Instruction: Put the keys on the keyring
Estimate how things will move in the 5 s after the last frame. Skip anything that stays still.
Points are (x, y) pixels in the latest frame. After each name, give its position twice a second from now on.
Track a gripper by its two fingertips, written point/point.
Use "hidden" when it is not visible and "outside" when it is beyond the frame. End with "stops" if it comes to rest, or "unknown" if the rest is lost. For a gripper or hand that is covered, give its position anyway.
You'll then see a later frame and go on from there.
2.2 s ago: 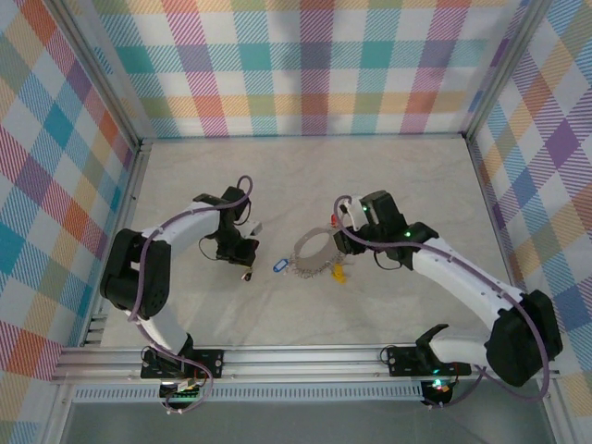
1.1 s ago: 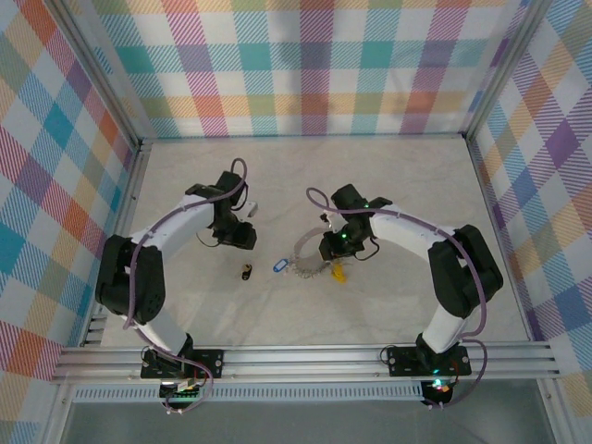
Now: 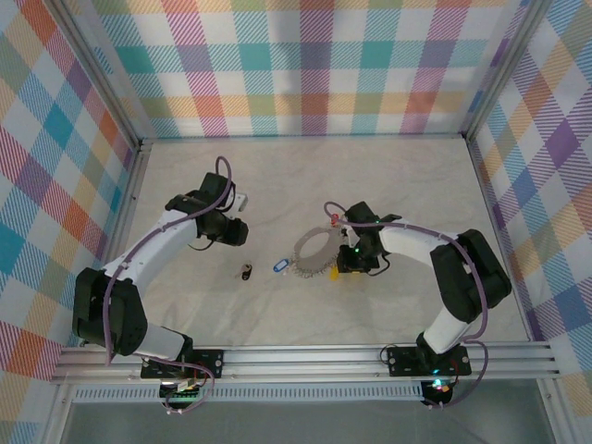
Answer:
robot's left gripper: (231, 234)/(241, 236) (233, 233)/(243, 236) (235, 233)/(244, 237) (235, 236)/(244, 239) (235, 236)/(245, 240) (235, 238)/(244, 242) (235, 240)/(244, 243) (235, 240)/(244, 244) (234, 239)/(243, 243) (235, 239)/(244, 243) (253, 230)/(260, 235)
robot's right gripper: (342, 270)/(350, 270) (345, 257)/(353, 257) (330, 251)/(338, 251) (326, 257)/(336, 257) (327, 263)/(334, 264) (329, 264)/(333, 265) (327, 262)/(332, 263) (327, 262)/(330, 263) (326, 263)/(329, 264) (326, 265)/(328, 265) (326, 259)/(326, 259)

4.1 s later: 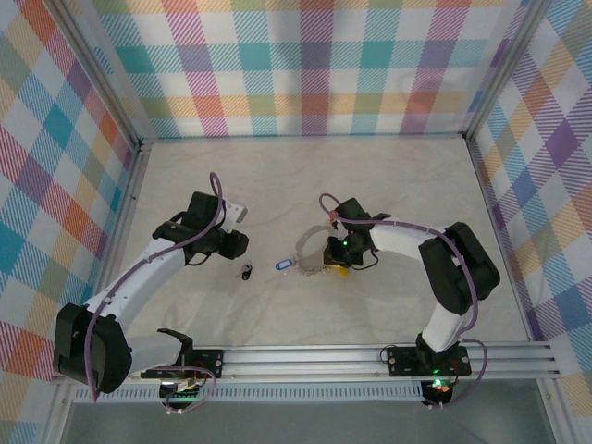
key with blue tag: (284, 265) (285, 263) (286, 261) (287, 260) hidden (291, 266) (289, 271) (289, 271) (290, 271) (296, 274) (314, 284)
key with red tag: (333, 216) (331, 217) (330, 218) (328, 218) hidden (326, 225) (325, 225) (325, 226) (324, 226) (324, 227) hidden
key with yellow tag: (342, 269) (338, 269) (334, 269) (329, 269) (326, 251) (327, 249) (327, 251) (327, 250) (327, 250) (330, 250) (331, 245)
robot's left gripper: (234, 239)/(244, 243) (235, 239)/(244, 243) (261, 226)/(266, 231) (299, 235)/(300, 243) (313, 249)/(313, 255) (315, 240)/(314, 248) (315, 241)/(314, 248) (319, 244)/(318, 250) (319, 247)/(319, 247) (320, 245)/(320, 245) (323, 239)/(323, 240)
robot's right gripper: (326, 263)/(329, 264) (326, 265)/(327, 265) (324, 254)/(324, 254) (320, 257)/(320, 257) (319, 242)/(319, 242) (321, 243)/(321, 243) (321, 245)/(321, 245) (321, 244)/(321, 244) (321, 245)/(322, 244) (328, 244)/(330, 236) (330, 246)/(332, 238)

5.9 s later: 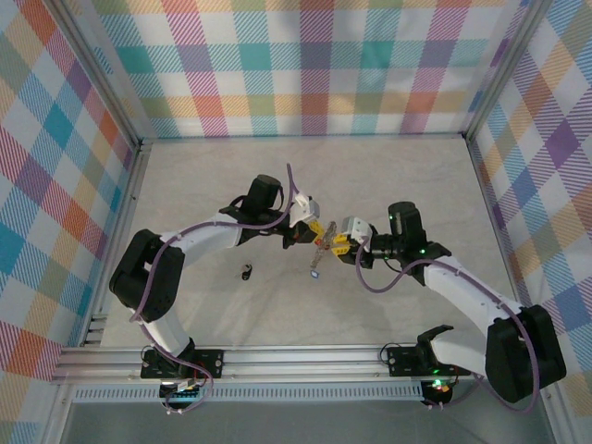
large metal keyring plate: (325, 243) (325, 245) (325, 247) (325, 248) (326, 251) (326, 252) (327, 254) stops
key with blue tag: (314, 274) (316, 275) (318, 277) (323, 279) (323, 283) (324, 285) (326, 287) stops
robot's left gripper: (323, 234)/(323, 234) (324, 234)/(324, 234) (324, 235)/(324, 235) (324, 235)/(324, 235) (326, 227)/(324, 248) (318, 216)/(320, 247) (274, 187)/(300, 199) (315, 225)/(319, 244) (326, 236)/(325, 248) (327, 241)/(327, 247) (328, 244)/(328, 244)
robot's right gripper: (333, 250)/(334, 242) (332, 243)/(334, 235) (330, 236)/(332, 230) (329, 236)/(330, 234) (330, 241)/(330, 241) stops

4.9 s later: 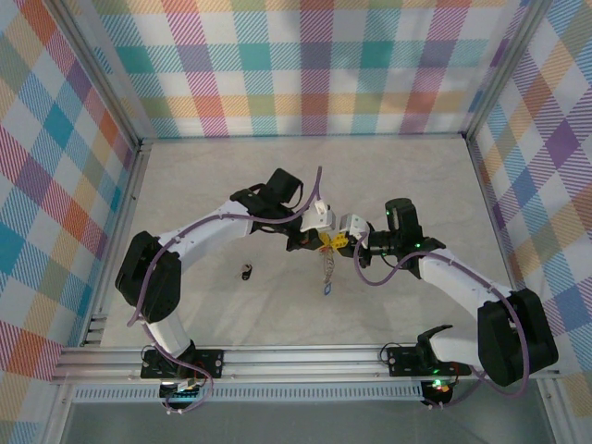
large metal keyring plate: (328, 257) (326, 260) (322, 257) (280, 229) (245, 208) (231, 204) (221, 203) (211, 202) (230, 206) (241, 217) (243, 226)
key with blue tag: (327, 289) (325, 290) (321, 286) (281, 255) (266, 216) (257, 207) (249, 205) (240, 203) (257, 204) (262, 228) (259, 248)
key with red tag: (324, 249) hidden (314, 252) hidden (245, 231) (236, 229) (225, 227) (214, 225) hidden (227, 247) (230, 247)
key with black tag: (246, 272) (246, 272) (246, 272) (246, 272) (246, 272) (260, 275) (278, 278) (295, 282) stops
robot's left gripper: (328, 244)/(328, 244) (326, 246)/(326, 246) (322, 240)/(322, 240) (279, 210)/(279, 210) (234, 192)/(234, 192) (183, 185)/(183, 185) (181, 185)/(181, 185) (193, 191)/(193, 191) (219, 197)/(219, 197) (227, 202)/(228, 202) (244, 216)/(244, 216)
robot's right gripper: (331, 244)/(331, 244) (330, 250)/(332, 237) (331, 249)/(334, 233) (325, 237)/(329, 221) (284, 248)/(289, 233) (243, 256)/(249, 241) (242, 266)/(248, 248) (293, 269)/(301, 251) (309, 232)/(318, 233) (308, 279)/(320, 272) (305, 278)/(307, 261)

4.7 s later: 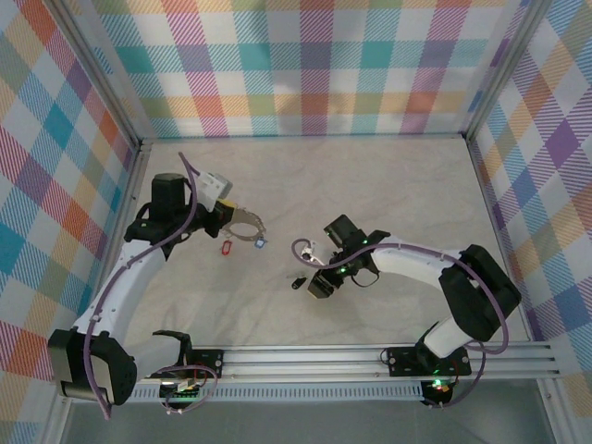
large metal keyring plate: (242, 224) (243, 228) (245, 232) (247, 234) (251, 233) (253, 235) (263, 242) (278, 249) (291, 255) stops
key with blue tag: (260, 243) (259, 251) (258, 258) (265, 257) (275, 248) (275, 252) (279, 264) (285, 276) (290, 285) (289, 283) (296, 285)
key with red tag: (227, 247) (232, 247) (237, 248) (239, 246) (238, 248) (240, 250) (251, 252) (268, 257) (282, 260) (285, 259) (284, 264)
key with black tag: (298, 281) (298, 281) (298, 281) (298, 281) (298, 281) (300, 270) (301, 257) (300, 248) (299, 241) stops
robot's left gripper: (234, 207)/(234, 207) (243, 218)/(244, 218) (242, 218)/(242, 218) (241, 218)/(241, 218) (242, 218)/(242, 218) (244, 219)/(244, 219) (258, 227)/(258, 227) (279, 234)/(279, 234) (290, 239)/(290, 239) stops
robot's right gripper: (310, 290)/(317, 277) (308, 281)/(308, 264) (308, 282)/(307, 269) (308, 281)/(307, 274) (307, 276)/(307, 274) (309, 270)/(309, 270) (310, 246)/(310, 246) (304, 241)/(305, 241) (299, 245)/(299, 245) stops

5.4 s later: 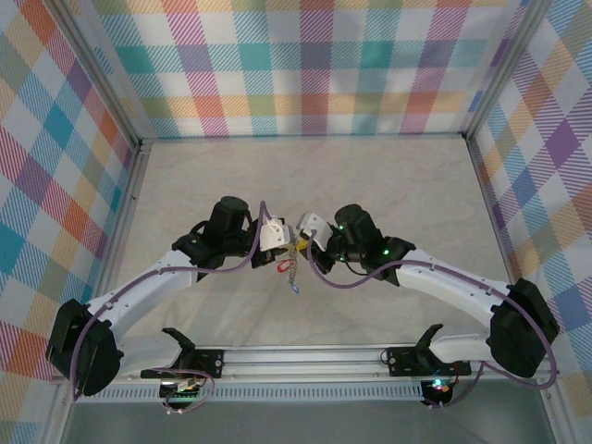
large metal keyring plate: (292, 257) (292, 258) (291, 258) (292, 253) (299, 255) (302, 253) (300, 254) (297, 255) (300, 258) (305, 260) (309, 263)
key with blue tag: (295, 288) (295, 288) (298, 286) (292, 287) (296, 290) (306, 288) (299, 287) (293, 287) (295, 289) (299, 293) (303, 296)
key with red tag: (283, 265) (282, 266) (281, 266) (284, 264) (294, 265) (297, 260) (294, 260) (290, 261) (295, 265) (301, 269) (308, 274)
key with black tag: (297, 242) (297, 245) (296, 247) (297, 247) (303, 250) (306, 250) (307, 250) (308, 251) (310, 252) (311, 253) (313, 255)
robot's left gripper: (291, 243)/(291, 243) (290, 244)/(290, 244) (288, 240)/(288, 241) (291, 239)/(291, 239) (297, 241)/(297, 241) (300, 239)/(300, 240) (302, 239)/(302, 240) (304, 238)/(304, 239) (305, 244)/(305, 244) (303, 246)/(303, 251) (304, 240)/(304, 250)
robot's right gripper: (298, 247)/(298, 247) (298, 245)/(298, 245) (297, 245)/(297, 245) (303, 242)/(308, 234) (311, 237)/(313, 230) (307, 242)/(308, 236) (305, 243)/(306, 237) (304, 242)/(304, 240) (309, 245)/(309, 244) (313, 247)/(313, 247) (314, 250)/(314, 250)

